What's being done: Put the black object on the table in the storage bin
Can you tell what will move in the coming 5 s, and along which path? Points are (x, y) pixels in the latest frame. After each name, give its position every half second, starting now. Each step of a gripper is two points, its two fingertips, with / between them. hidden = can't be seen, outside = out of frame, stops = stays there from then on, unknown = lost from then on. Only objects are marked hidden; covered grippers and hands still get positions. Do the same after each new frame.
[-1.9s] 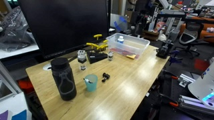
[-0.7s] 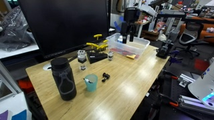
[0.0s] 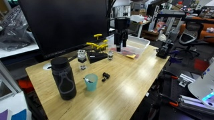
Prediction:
gripper: (124, 47)/(119, 51) (119, 54)/(115, 60) (112, 63)/(110, 70) (111, 64)/(110, 71) (108, 64)/(106, 71) (106, 67)/(104, 74) (106, 70)/(103, 78) (107, 72)/(104, 79) (107, 71)/(104, 79) (105, 72)/(101, 79) (105, 71)/(100, 78)

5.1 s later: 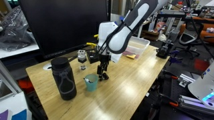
small black camera mount: (104, 77) (104, 77) (104, 77) (104, 77) (104, 77) (104, 77) (104, 77) (104, 77) (103, 76) (103, 66) (113, 55)
gripper: (105, 71)/(100, 77) (109, 69)/(104, 75) (110, 69)/(104, 76) (109, 70)/(101, 75) (109, 73)/(99, 78) (110, 72)/(100, 77) (109, 73)/(101, 77) (105, 74)/(101, 76) (104, 74)/(101, 75) (103, 64)/(99, 65) (114, 52)/(110, 53)

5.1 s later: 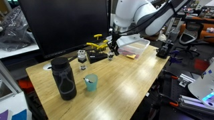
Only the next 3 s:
small black camera mount: (114, 53) (129, 46) (131, 46) (130, 41) (131, 37) (135, 38) (137, 40)
gripper: (116, 50)/(112, 51) (131, 43)/(127, 44) (132, 44)/(129, 44) (132, 41)/(128, 41) (133, 36)/(129, 35) (138, 39)/(135, 38) (143, 42)/(140, 40)

